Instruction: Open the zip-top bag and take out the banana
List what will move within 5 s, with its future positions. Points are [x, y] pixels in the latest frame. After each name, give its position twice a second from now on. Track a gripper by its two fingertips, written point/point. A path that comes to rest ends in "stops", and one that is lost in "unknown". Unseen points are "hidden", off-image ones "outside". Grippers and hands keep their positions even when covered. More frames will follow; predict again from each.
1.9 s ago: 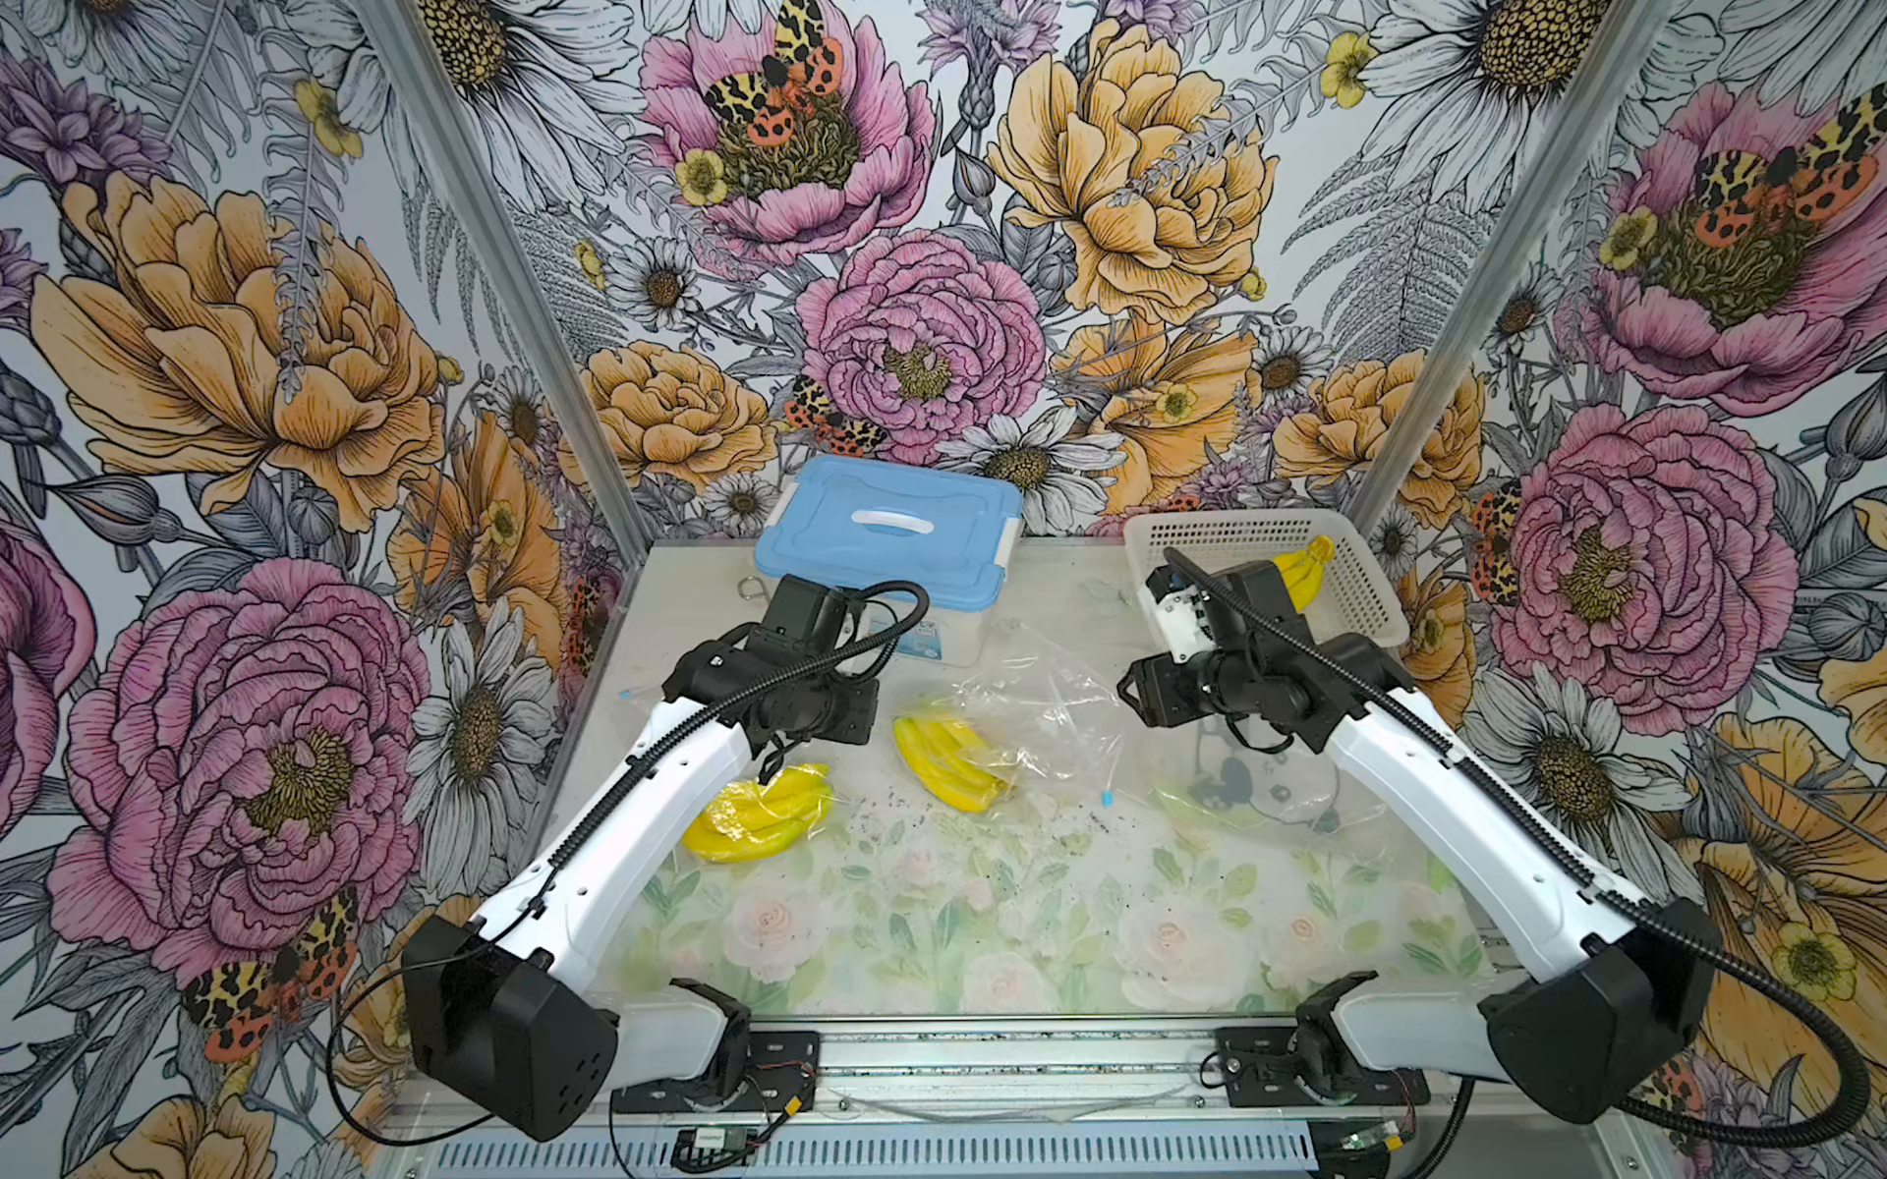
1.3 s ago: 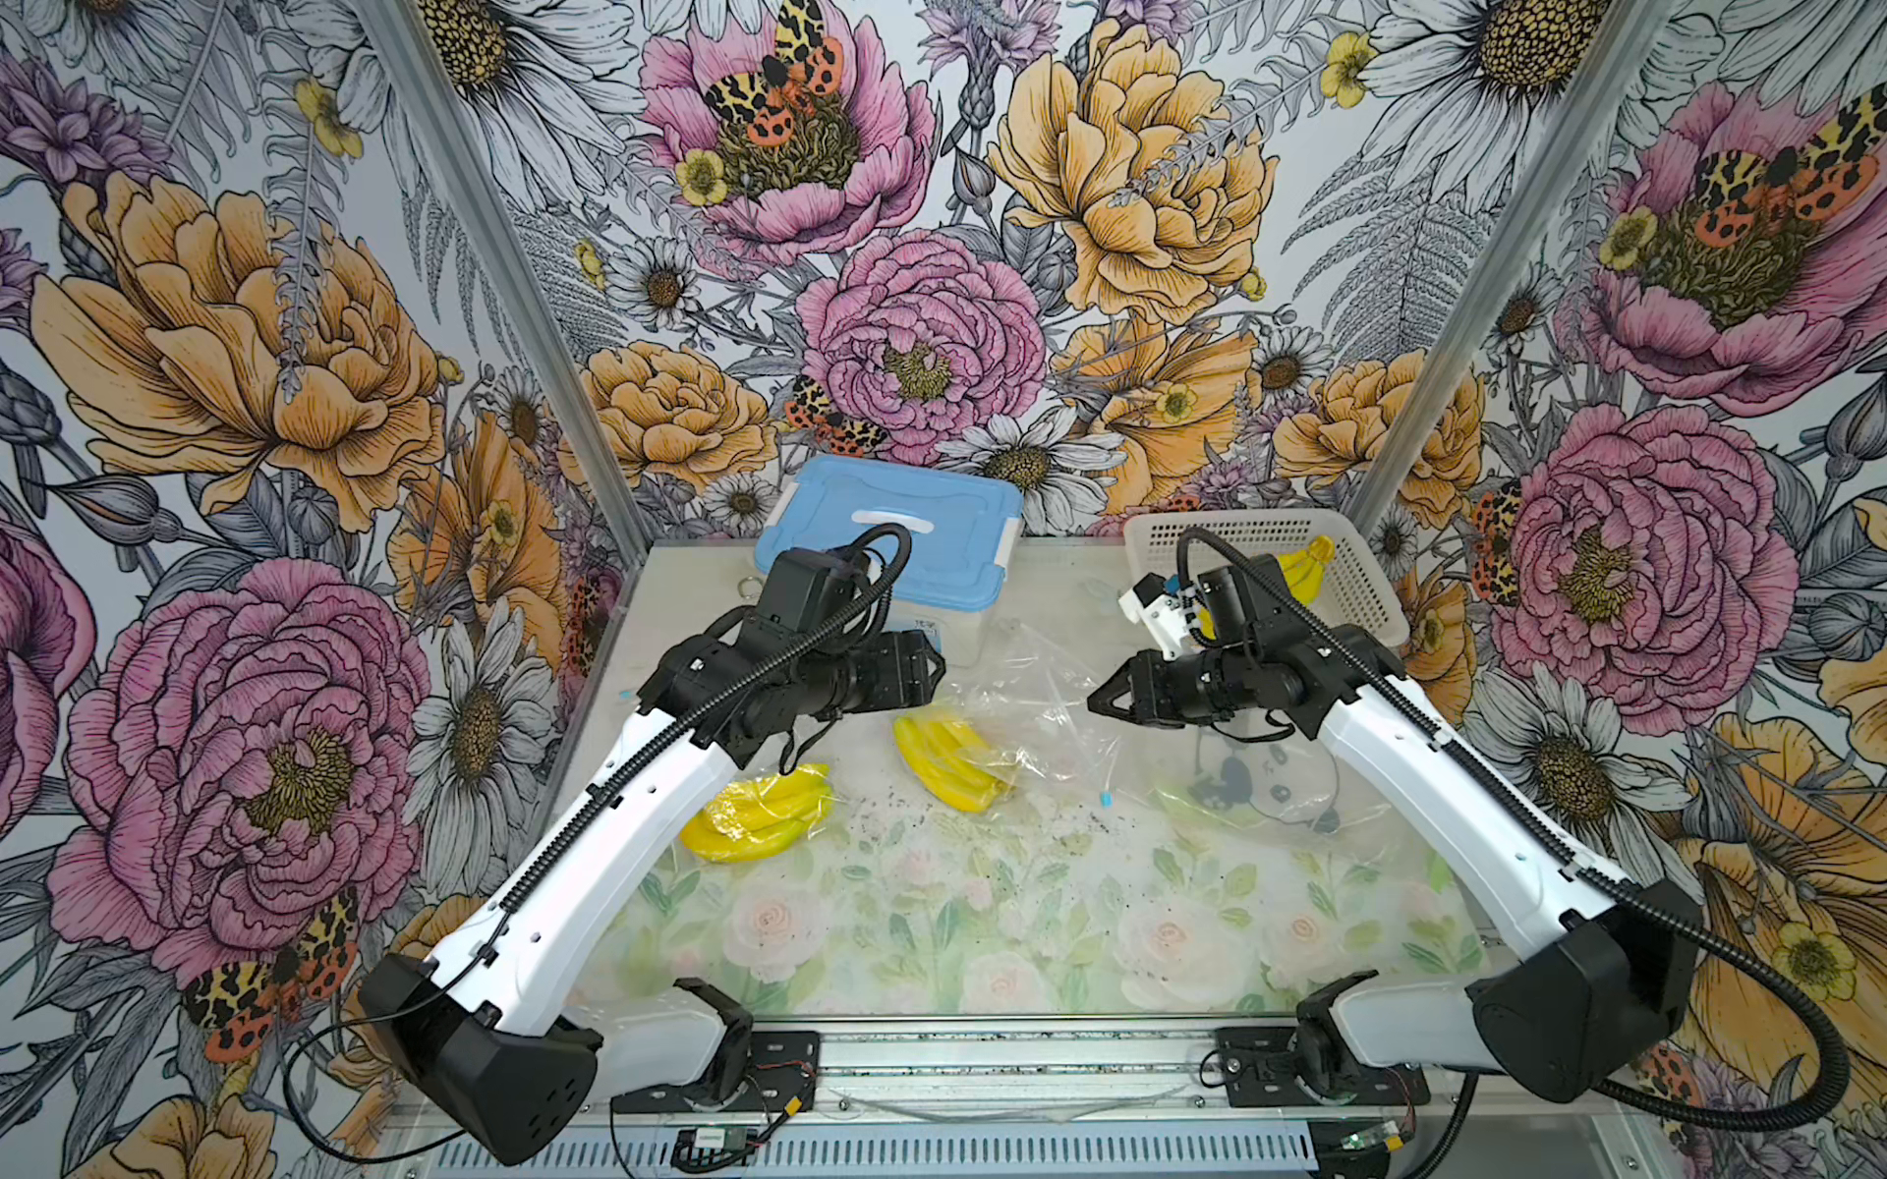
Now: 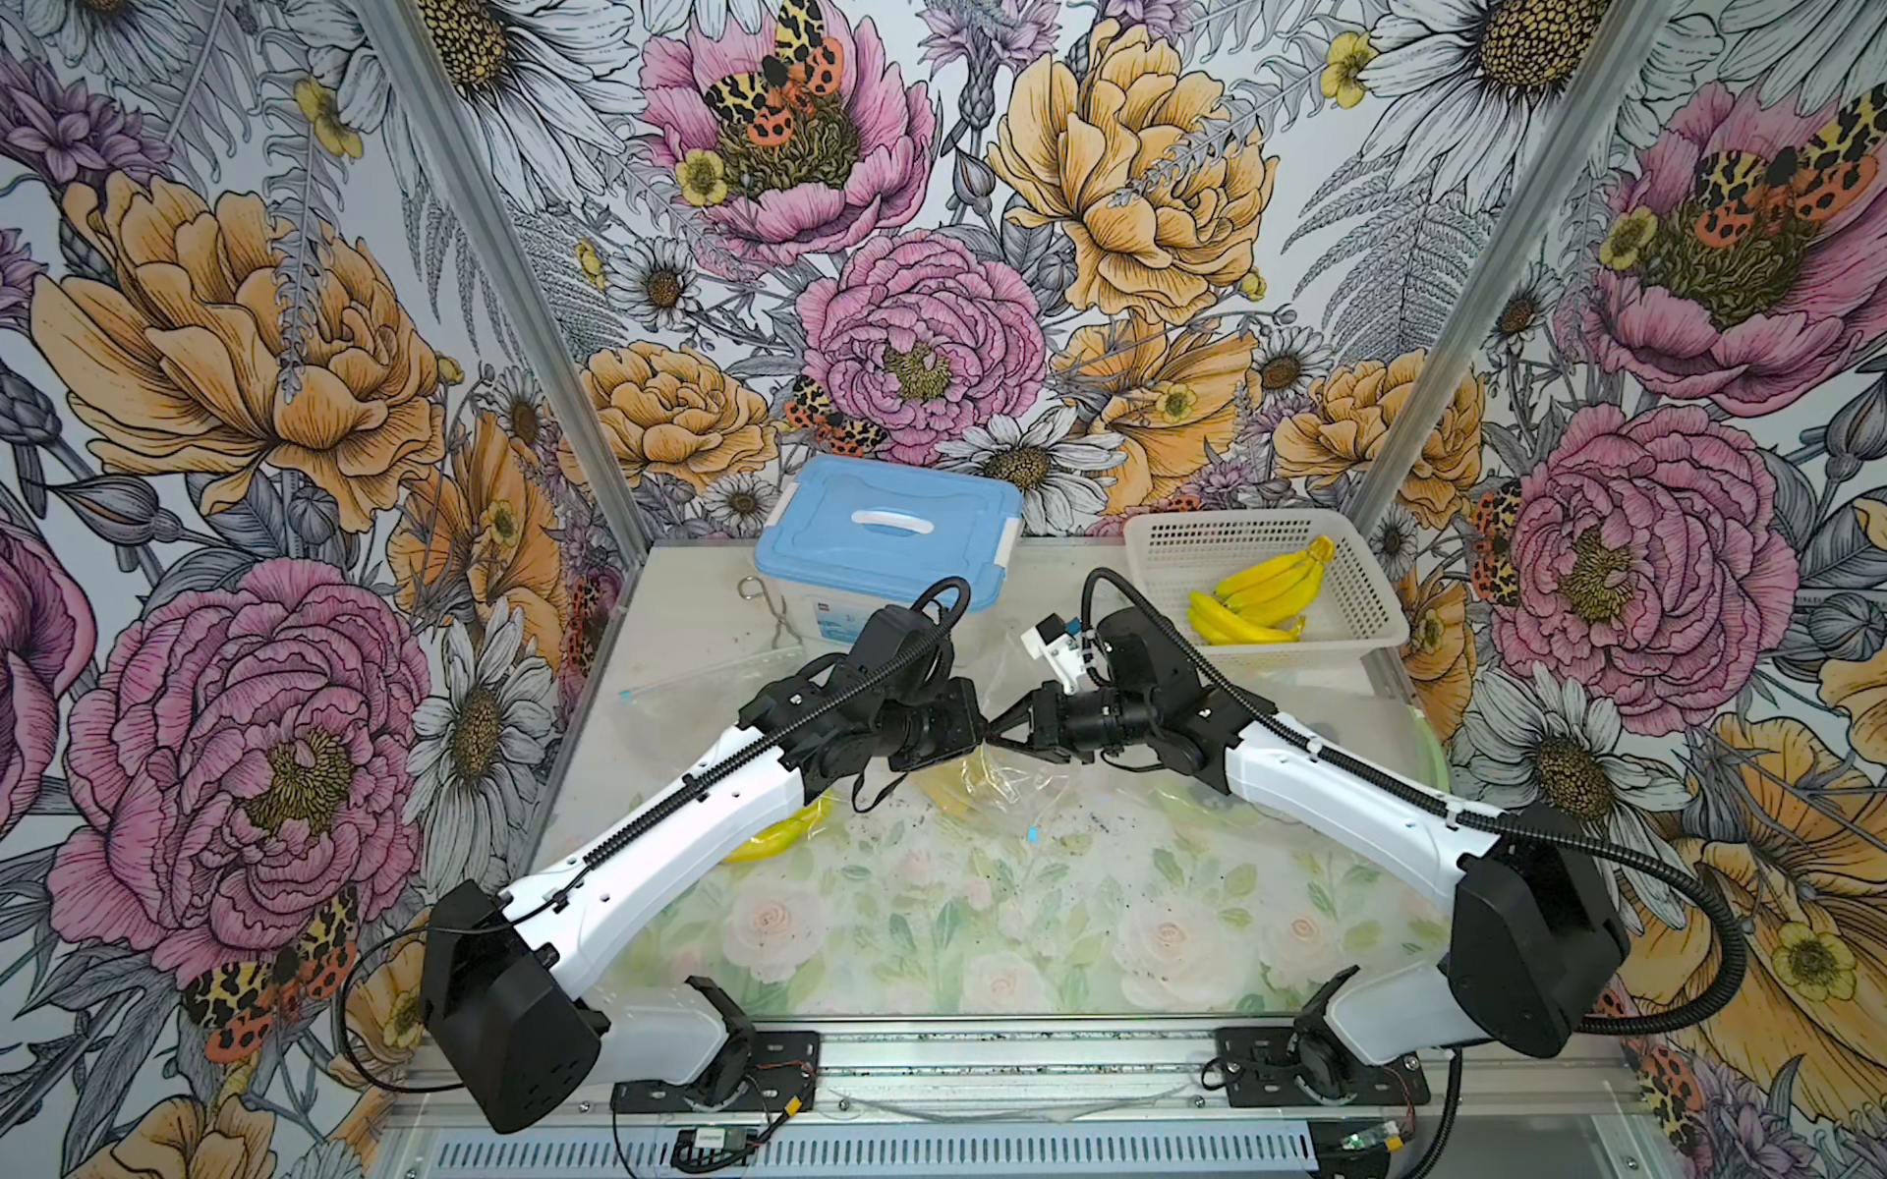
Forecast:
yellow banana bunch with green tips: [955, 772] [938, 775] [929, 781] [905, 799] [913, 799] [920, 798] [920, 796] [920, 794] [921, 792] [924, 789] [938, 742]
clear zip-top bag with blue slider: [988, 763] [973, 758] [961, 755] [932, 778] [956, 791] [976, 802] [976, 801] [976, 800] [976, 798] [978, 795] [989, 767]
robot's left gripper: [984, 729]/[988, 728] [970, 709]/[972, 708] [982, 695]/[984, 694] [970, 713]/[971, 713] [949, 746]/[954, 744] [868, 800]/[912, 769] [815, 759]/[849, 726] [872, 729]/[905, 719] [883, 729]/[906, 725] [896, 719]/[897, 719] [922, 663]/[923, 663]
robot's right gripper: [980, 736]/[985, 738] [973, 752]/[976, 753] [997, 764]/[1001, 764] [946, 770]/[951, 770] [969, 836]/[973, 836] [992, 852]/[999, 852] [996, 847]/[1003, 847] stops

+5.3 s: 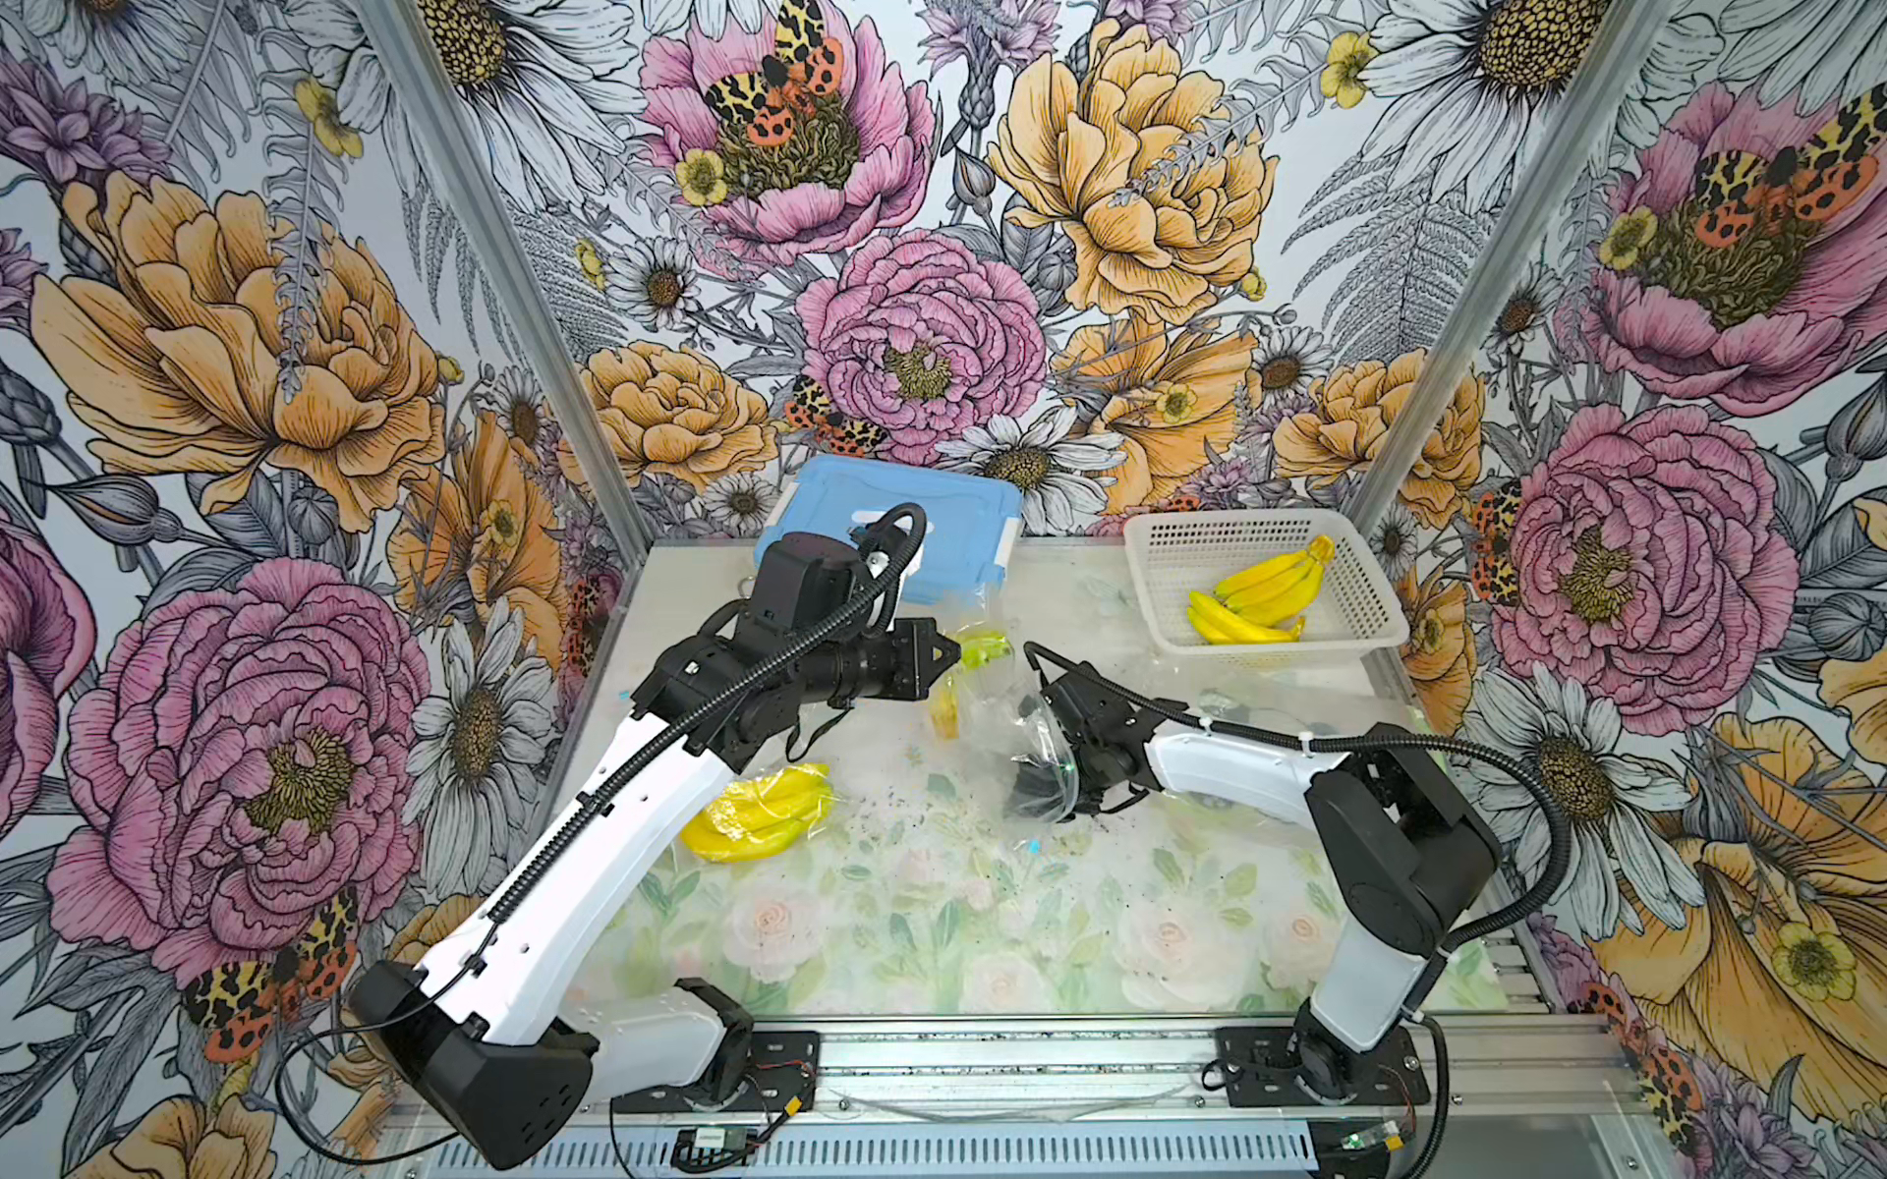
yellow banana bunch with green tips: [955, 675] [866, 767] [878, 824] [876, 816] [877, 817] [885, 819] [889, 796] [885, 743] [894, 745] [911, 746] [921, 750]
clear zip-top bag with blue slider: [1000, 728] [952, 750] [952, 793] [953, 785] [957, 788] [965, 791] [969, 781] [968, 752] [975, 752] [985, 756] [990, 758]
robot's left gripper: [956, 652]/[957, 652] [888, 685]/[889, 684] [827, 789]/[877, 750] [768, 733]/[821, 687] [820, 751]/[863, 722] [844, 753]/[848, 751] [864, 719]/[864, 718] [909, 661]/[910, 660] [920, 662]/[921, 661] [929, 663]/[931, 663] [930, 685]/[931, 685]

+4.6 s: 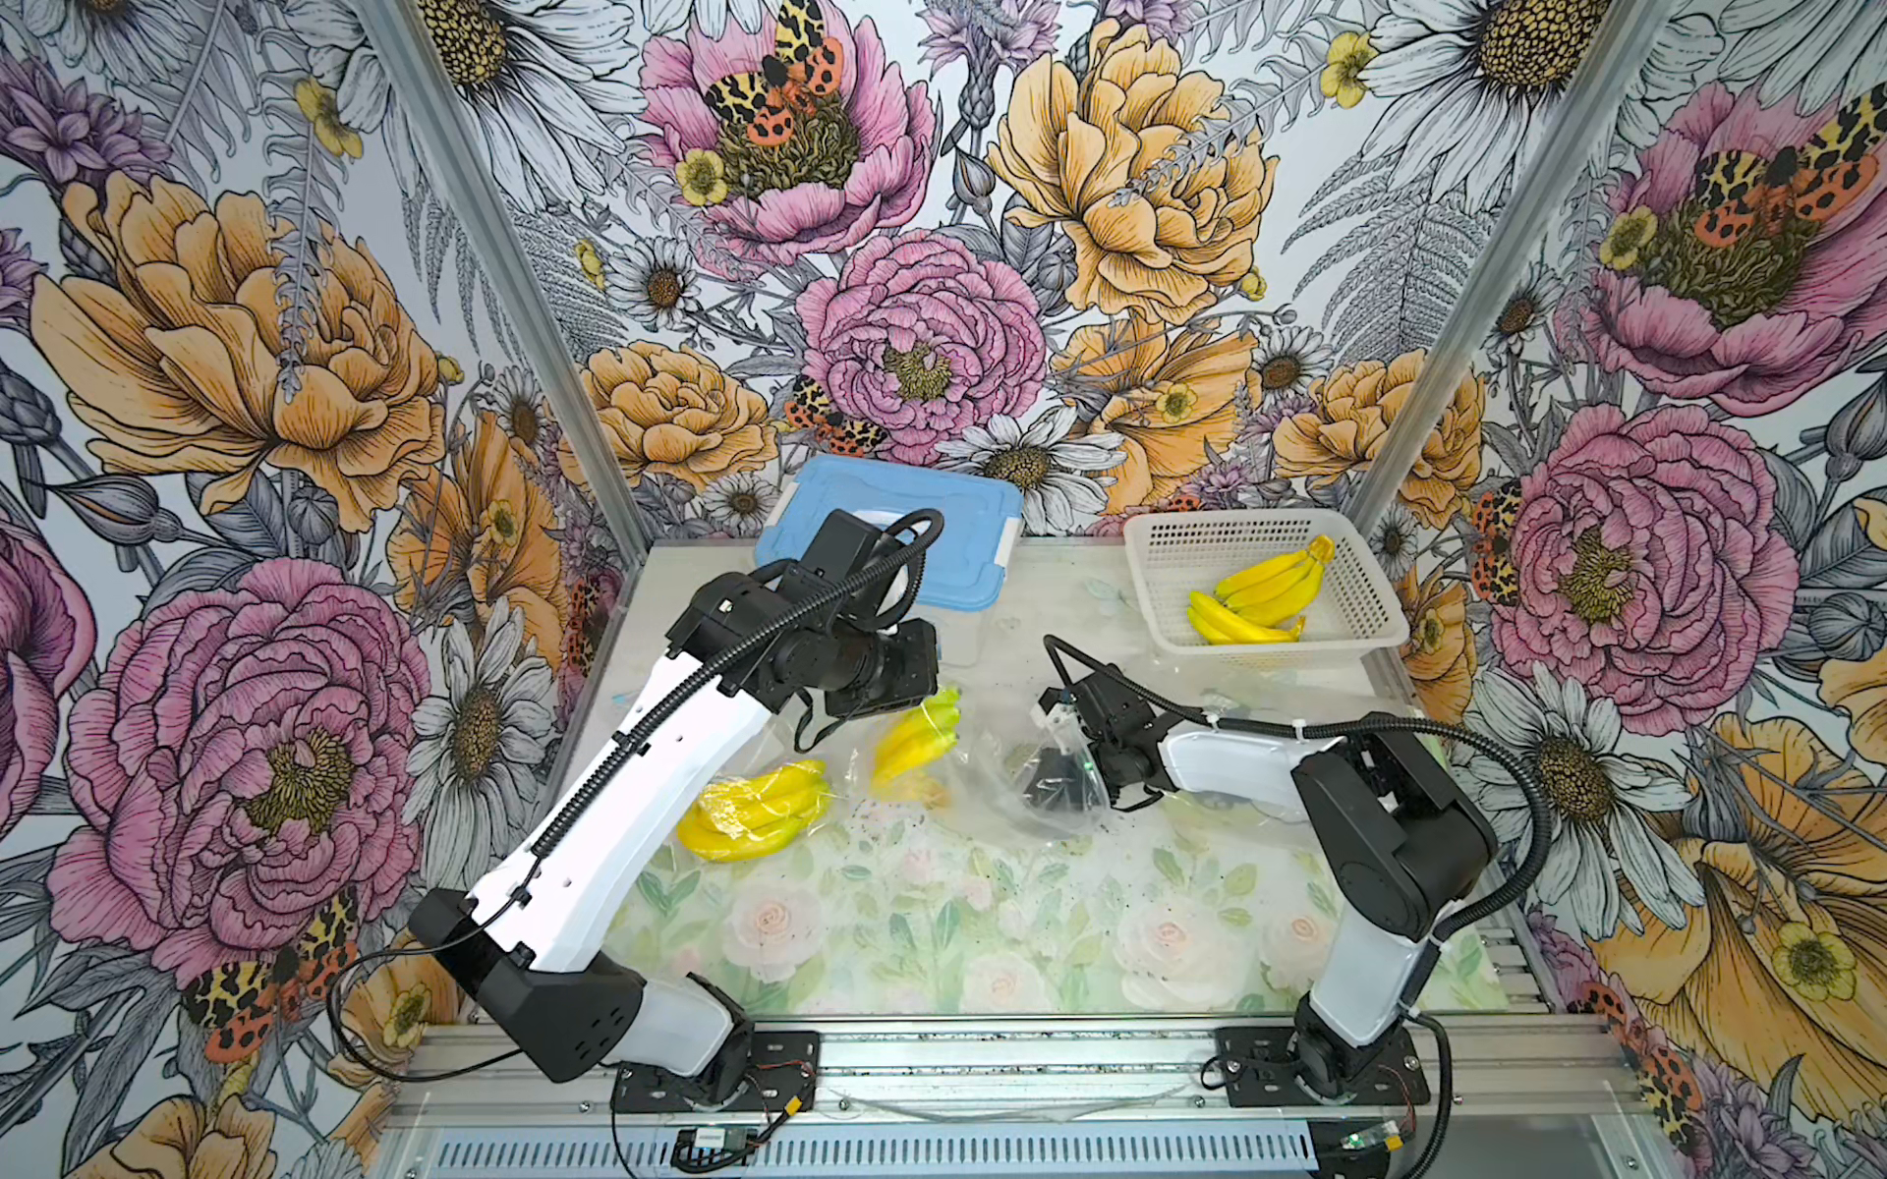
yellow banana bunch with green tips: [914, 746] [923, 752] [905, 755] [908, 770] [894, 802] [882, 812] [868, 805] [855, 799] [854, 778] [865, 766] [903, 773]
clear zip-top bag with blue slider: [988, 758] [991, 758] [976, 760] [981, 773] [977, 788] [968, 793] [955, 793] [943, 793] [938, 777] [941, 766] [966, 766]
robot's left gripper: [931, 687]/[933, 686] [935, 676]/[937, 675] [902, 693]/[903, 692] [876, 708]/[877, 708] [858, 732]/[860, 731] [852, 740]/[854, 739] [843, 742]/[844, 741] [835, 740]/[836, 739] [870, 685]/[872, 685] [849, 675]/[850, 675] [936, 679]/[938, 678]
robot's right gripper: [1024, 800]/[1028, 800] [1025, 797]/[1029, 797] [1013, 758]/[1023, 760] [1067, 739]/[1086, 753] [1090, 740]/[1106, 761] [1053, 736]/[1069, 752] [1024, 742]/[1034, 749] [1023, 765]/[1024, 766] [1073, 720]/[1074, 721] stops

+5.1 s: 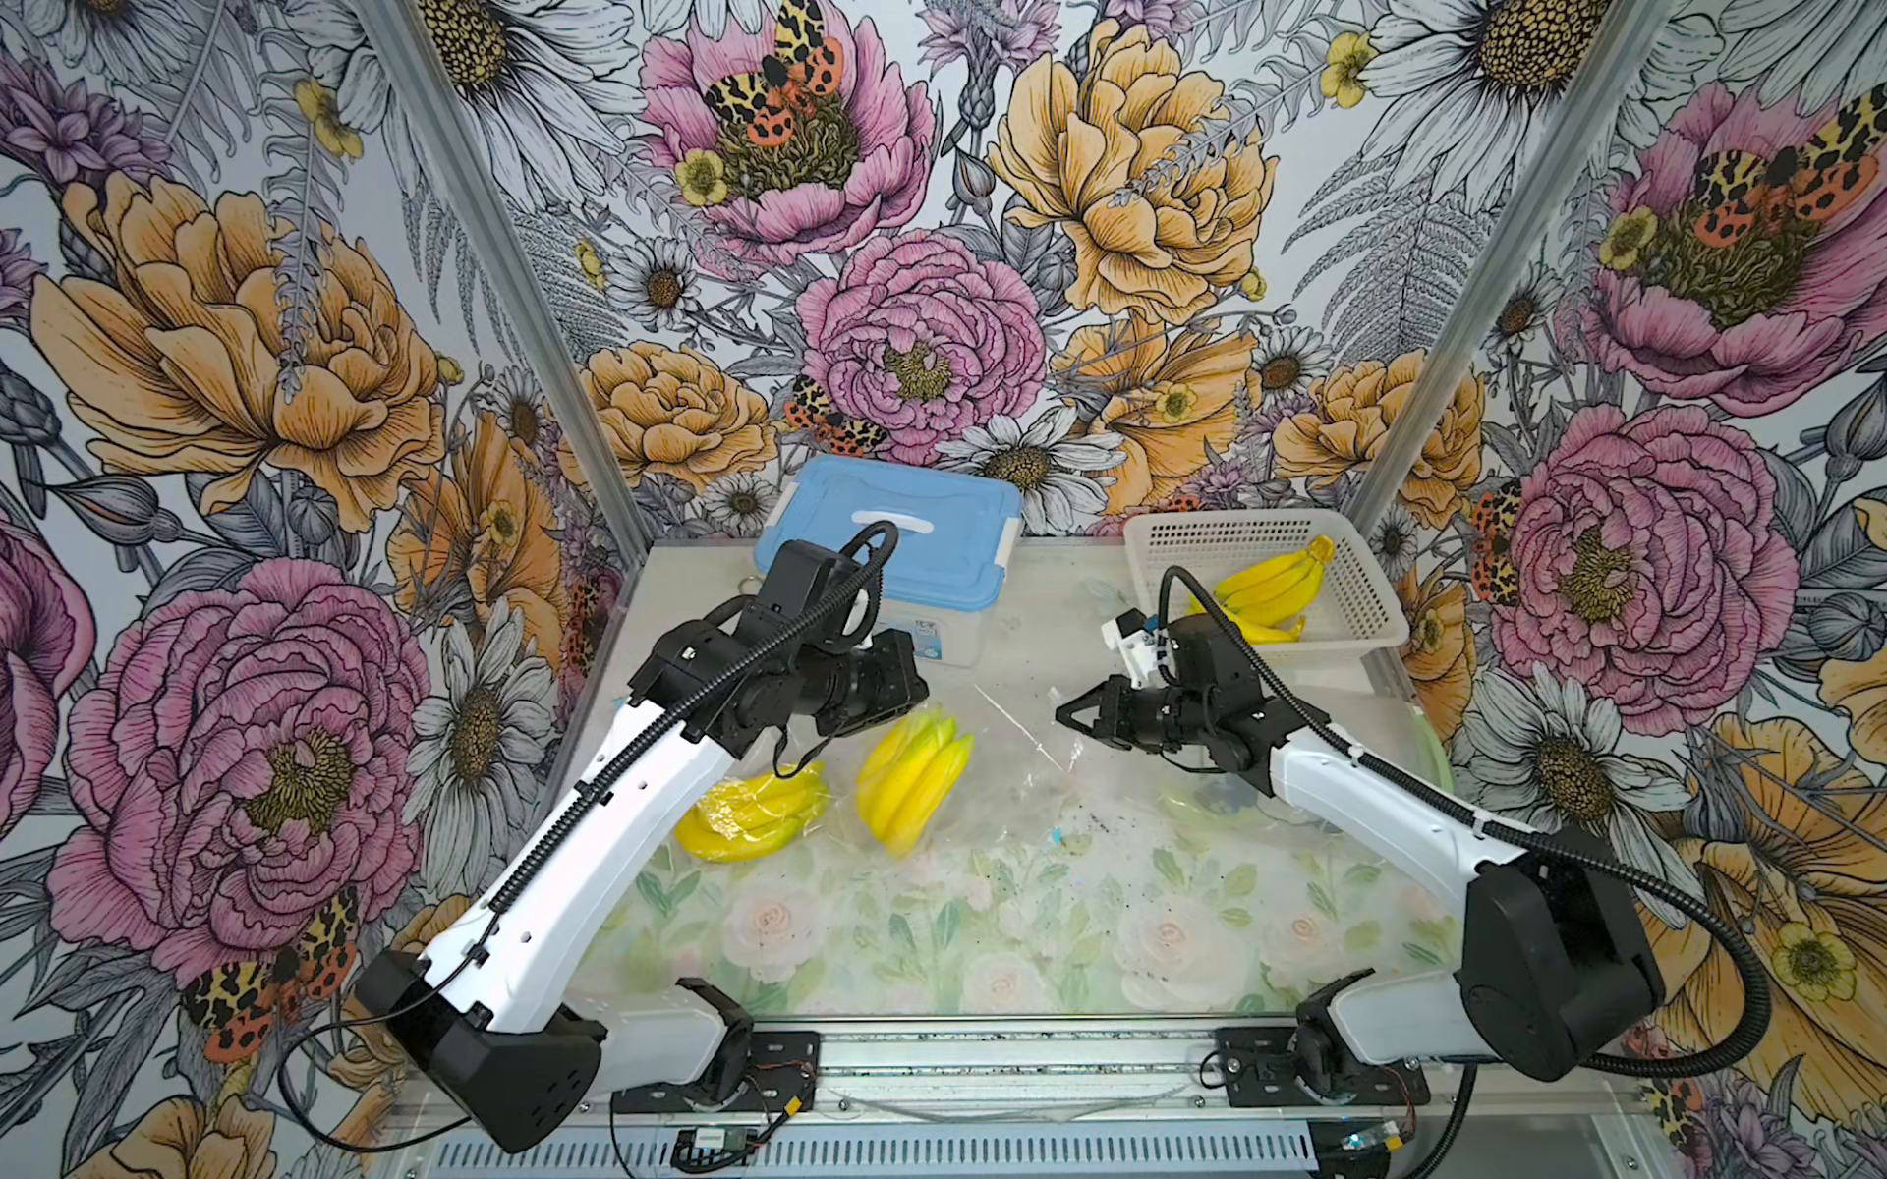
yellow banana bunch with green tips: [914, 775] [929, 787] [905, 781] [921, 793] [937, 805] [952, 816] [911, 811] [905, 816] [902, 820] [898, 824] [887, 828]
clear zip-top bag with blue slider: [973, 766] [979, 772] [961, 772] [968, 777] [975, 782] [982, 787] [949, 790] [940, 784] [932, 795] [923, 805] [911, 805]
robot's left gripper: [927, 691]/[928, 691] [934, 701]/[935, 701] [913, 708]/[914, 708] [892, 740]/[893, 740] [901, 635]/[903, 634] [939, 734]/[941, 734] [862, 756]/[863, 755] [834, 774]/[835, 774] [835, 777]/[836, 776] [831, 801]/[833, 800] [825, 801]/[826, 800]
robot's right gripper: [1057, 715]/[1058, 715] [1047, 717]/[1048, 717] [1048, 732]/[1048, 733] [1036, 718]/[1037, 718] [1079, 730]/[1080, 730] [1053, 723]/[1054, 723] [1032, 726]/[1048, 729] [1069, 734]/[1080, 738] [987, 777]/[996, 779] [956, 787]/[975, 790] [932, 779]/[952, 781]

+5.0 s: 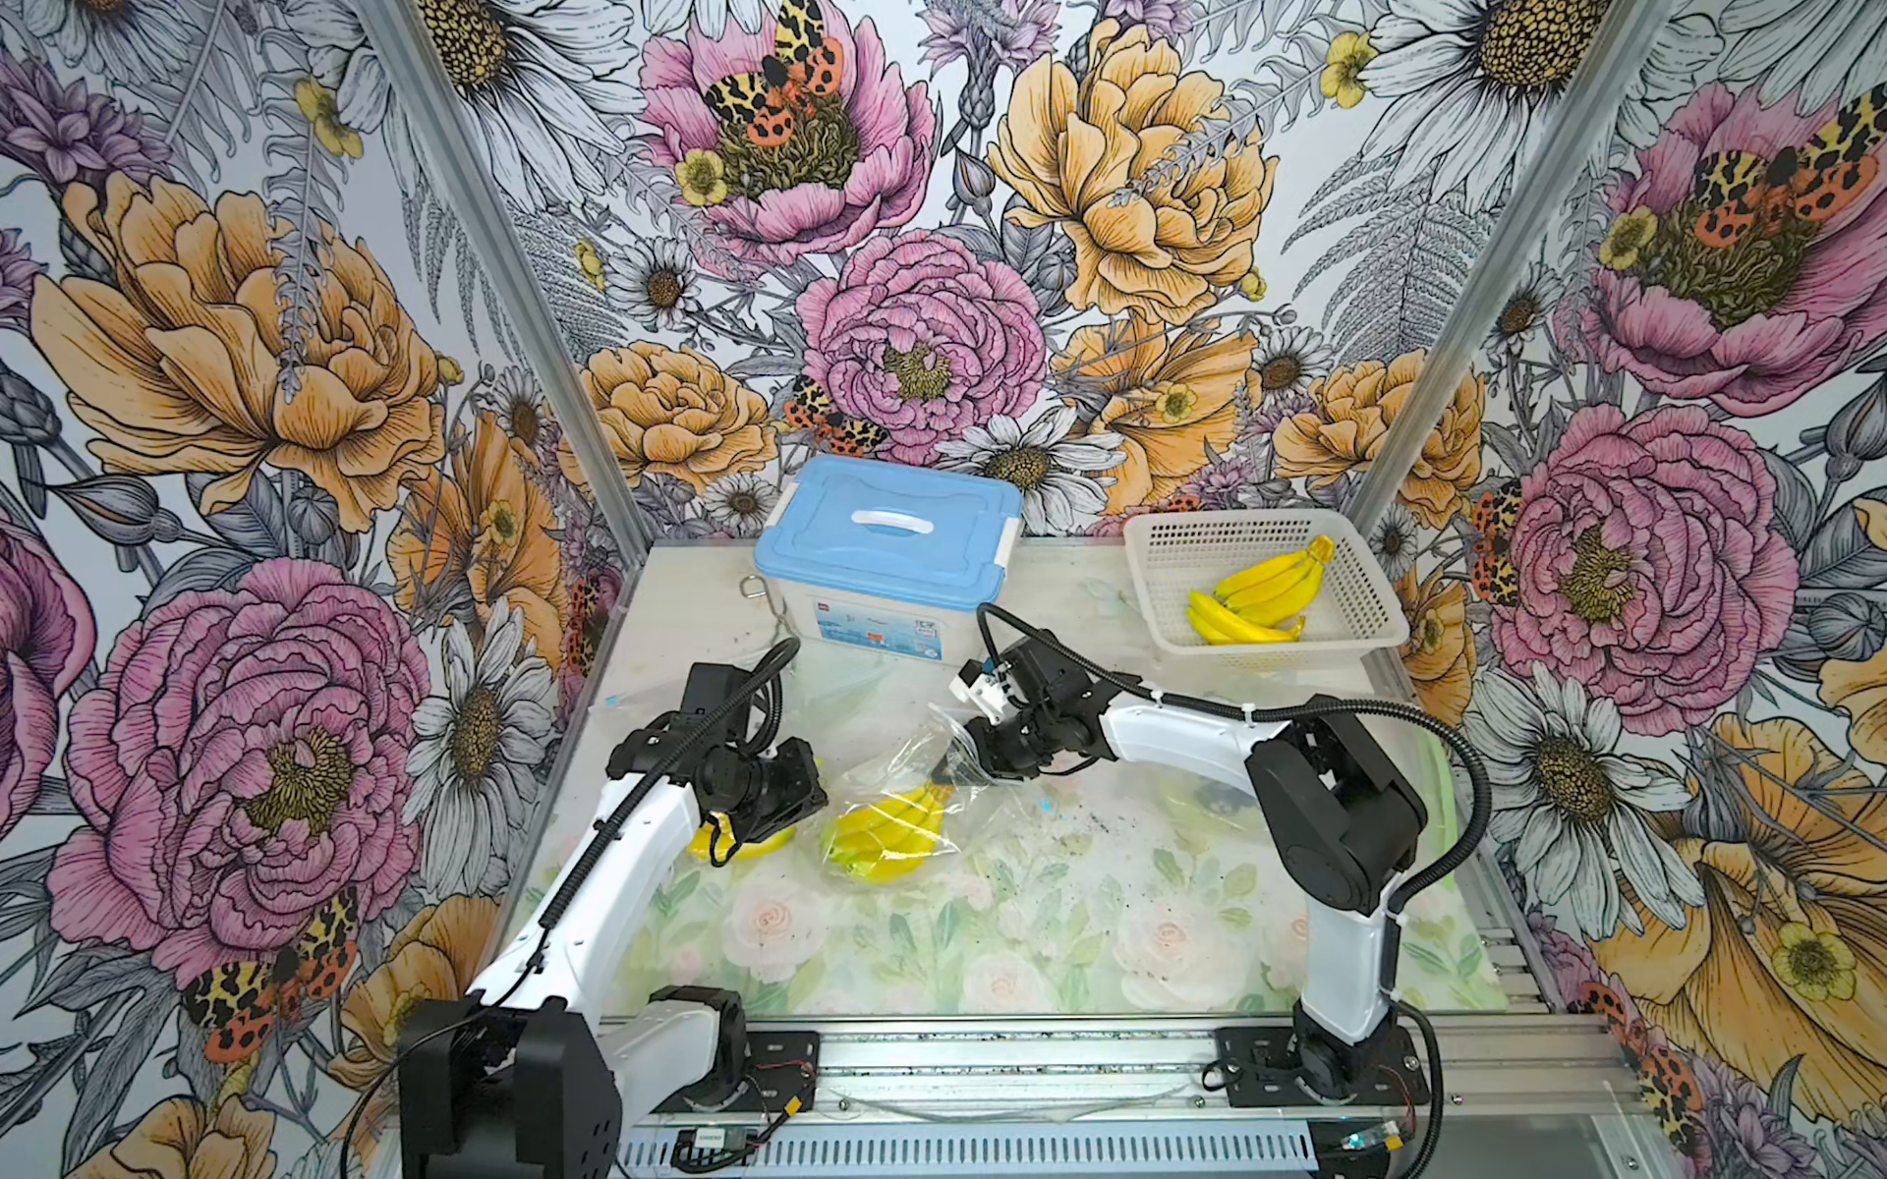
yellow banana bunch with green tips: [887, 828] [876, 834] [916, 807] [978, 755] [1065, 696] [1191, 613] [1251, 573] stops
clear zip-top bag with blue slider: [911, 805] [902, 805] [923, 782] [939, 767] [935, 763] [932, 763] [991, 781] [1084, 811] [1160, 844] [1182, 851] [1204, 832]
panda-print zip-top bag: [1297, 772] [1297, 772] [1297, 772] [1297, 772] [1297, 772] [1297, 772] [1308, 772] [1327, 772] [1356, 767] [1386, 758] [1386, 758]
robot's left gripper: [825, 801]/[826, 800] [822, 799]/[823, 798] [806, 783]/[807, 782] [800, 776]/[801, 775] [783, 769]/[784, 769] [782, 760]/[784, 760] [820, 750]/[821, 750] [992, 708]/[998, 707] [924, 624]/[991, 598] [820, 752]/[889, 712] [781, 800]/[842, 749]
robot's right gripper: [932, 779]/[952, 781] [930, 790]/[937, 790] [977, 759]/[983, 759] [1034, 731]/[1040, 731] [1114, 679]/[1120, 680] [1289, 550]/[1297, 552] [1281, 557]/[1323, 570] [1263, 533]/[1307, 550] [1082, 690]/[1115, 692] [1058, 806]/[1090, 812] [1089, 730]/[1123, 737]

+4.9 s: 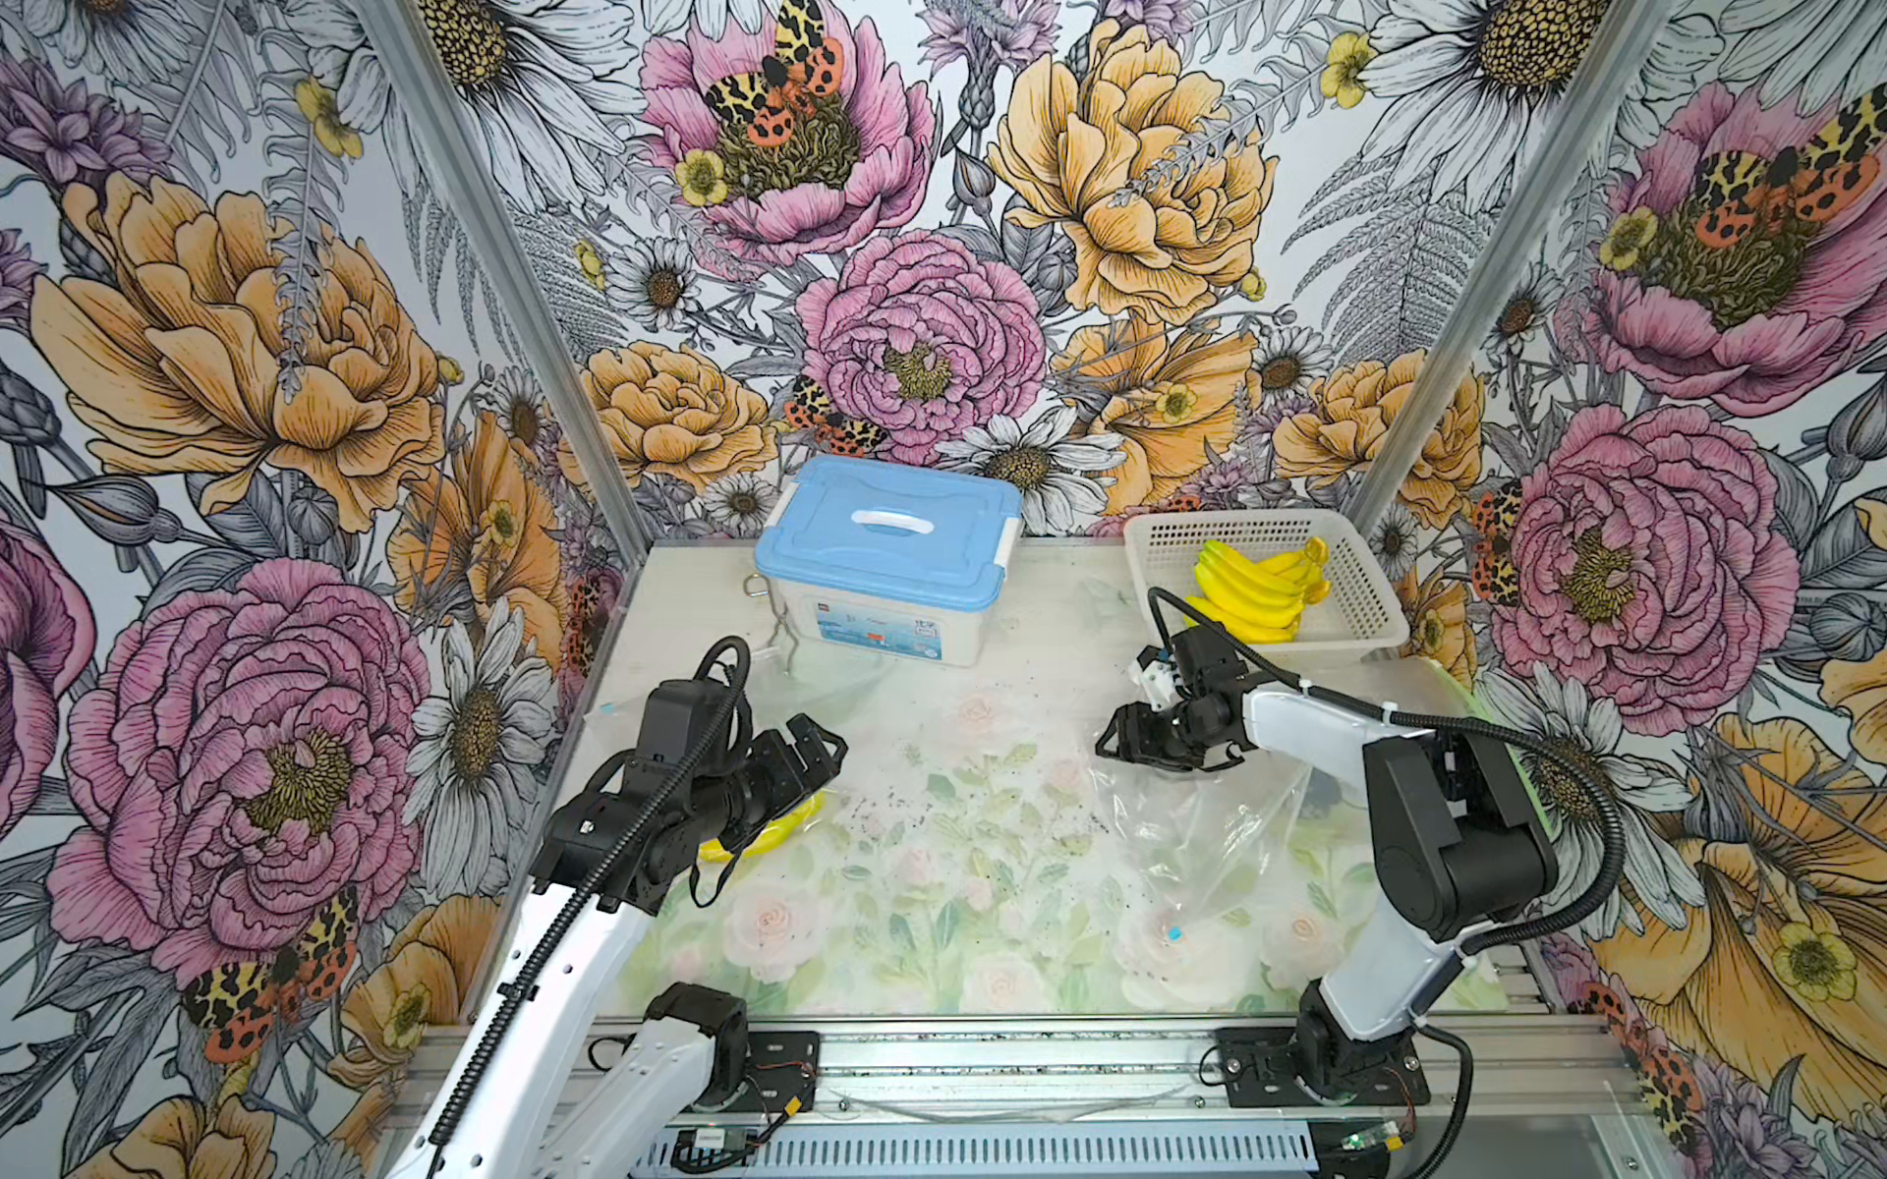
yellow banana bunch: [749, 811] [749, 811] [749, 811] [752, 811] [755, 809] [769, 805] [830, 788] [928, 760] [967, 749] stops
clear zip-top bag: [722, 766] [722, 766] [722, 766] [726, 766] [730, 766] [742, 765] [781, 763] [836, 761] [858, 760] stops
robot's left gripper: [782, 797]/[844, 747] [778, 819]/[837, 771] [774, 824]/[833, 778] [757, 810]/[819, 763] [758, 821]/[820, 773] [754, 827]/[818, 779] [745, 825]/[811, 776] [747, 838]/[809, 787] [748, 850]/[803, 791] [774, 834]/[815, 782] [807, 767]/[818, 753]
robot's right gripper: [1097, 749]/[1131, 756] [981, 730]/[1021, 729] [893, 764]/[940, 764] [809, 801]/[847, 793] [815, 798]/[849, 786] [821, 796]/[823, 795] [955, 732]/[956, 731] [961, 712]/[992, 703] [958, 714]/[989, 706] [983, 708]/[1014, 699] [982, 713]/[1013, 706]

